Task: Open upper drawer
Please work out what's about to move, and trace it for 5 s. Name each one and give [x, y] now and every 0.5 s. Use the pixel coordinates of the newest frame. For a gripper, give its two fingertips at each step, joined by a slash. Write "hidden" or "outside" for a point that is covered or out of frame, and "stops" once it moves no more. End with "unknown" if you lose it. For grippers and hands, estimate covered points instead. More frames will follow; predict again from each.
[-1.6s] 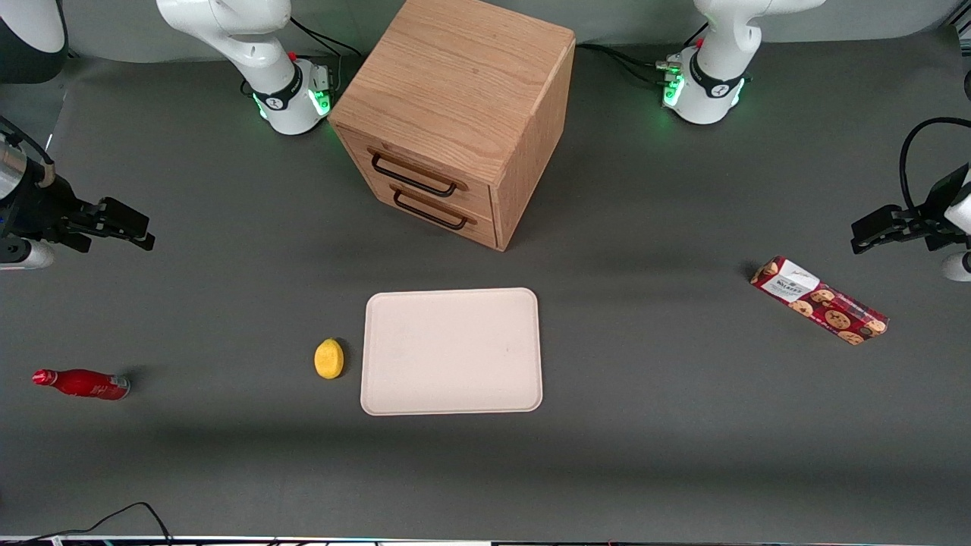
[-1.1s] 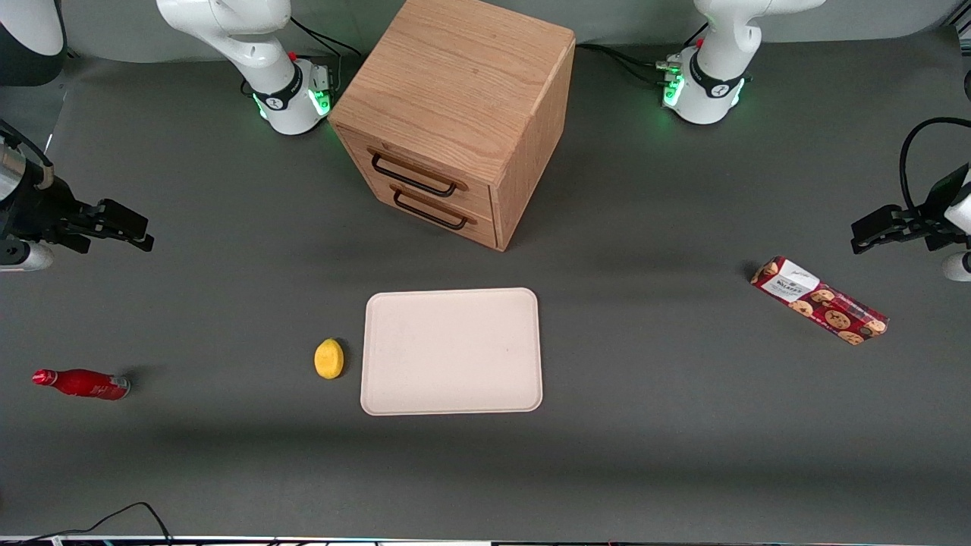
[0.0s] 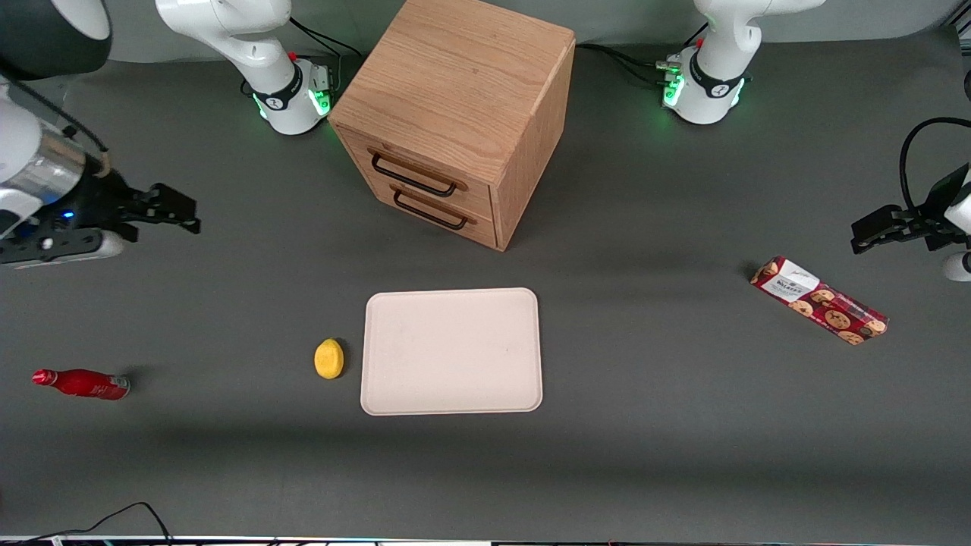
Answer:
gripper: [142, 236]/[199, 228] [221, 218]/[278, 200] [292, 195]/[344, 168] [327, 187]/[373, 158] [337, 189]/[380, 162] [351, 192]/[392, 167] [366, 200]/[406, 175] [371, 205]/[409, 176] [380, 211]/[415, 180] stops

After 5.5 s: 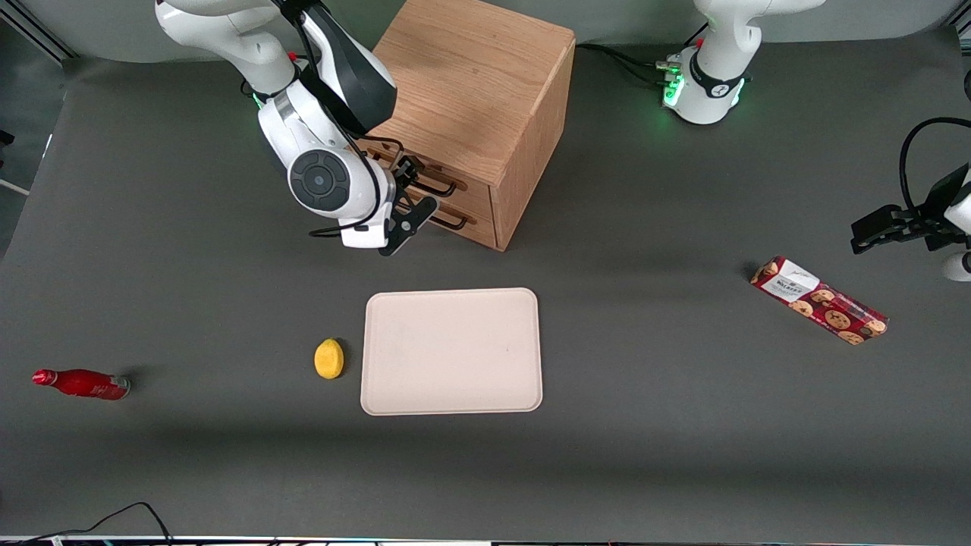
upper wooden drawer with black handle: [452, 111] [452, 111] [452, 111] [452, 111] [451, 113] [448, 120] [443, 127] [439, 135] [434, 143] [429, 150] [424, 160]
gripper: [381, 210]/[413, 177] [382, 210]/[413, 178] [382, 210]/[414, 178] [383, 211]/[414, 179] [383, 214]/[413, 181] [375, 225]/[406, 192] [374, 232]/[404, 198] [369, 238]/[400, 204] [368, 248]/[398, 214] [363, 257]/[393, 223] [354, 267]/[384, 232]

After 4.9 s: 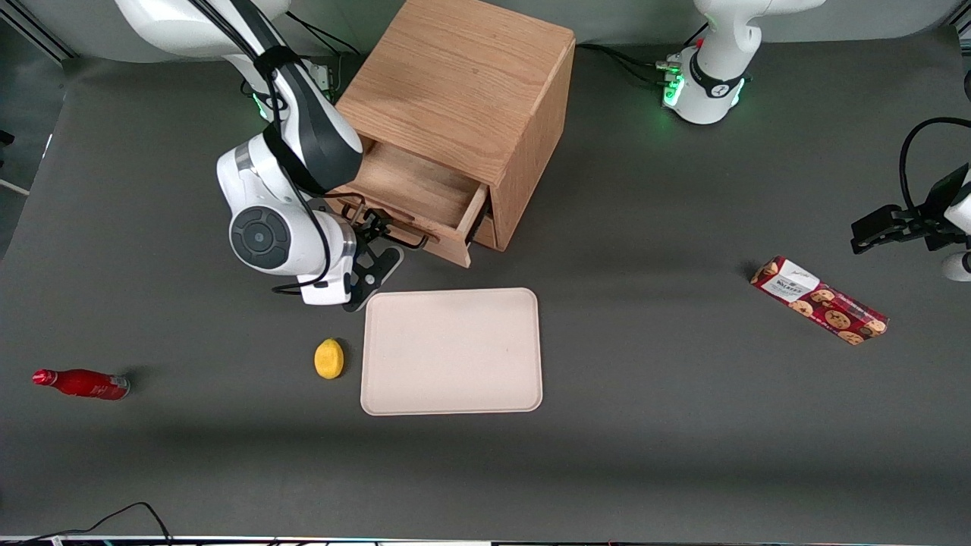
upper wooden drawer with black handle: [425, 159] [419, 169] [415, 177] [411, 184] [406, 193] [402, 201] [398, 207] [395, 214] [391, 220] stops
gripper: [355, 266]/[385, 231] [350, 279]/[381, 244] [349, 289]/[379, 254] [342, 298]/[372, 262] [337, 305]/[367, 268] [328, 313]/[357, 276] [325, 319]/[354, 282] [318, 324]/[347, 287] [312, 334]/[341, 296] [309, 331]/[339, 292] [298, 315]/[329, 275]

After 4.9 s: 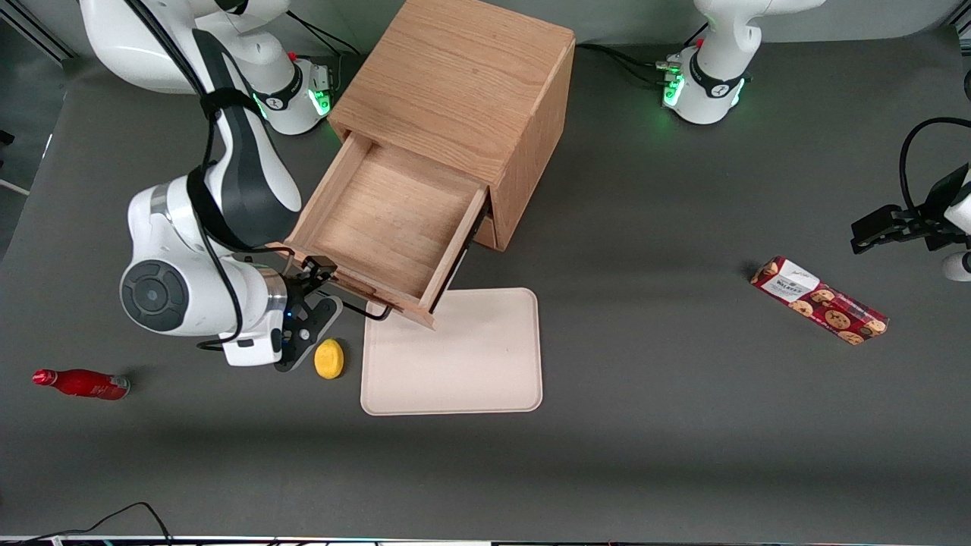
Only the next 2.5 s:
gripper: [301, 319]/[332, 280] [255, 283]/[292, 242] [136, 255]/[186, 218] [69, 223]/[128, 204] [109, 186]/[164, 176] [79, 187]/[133, 185]

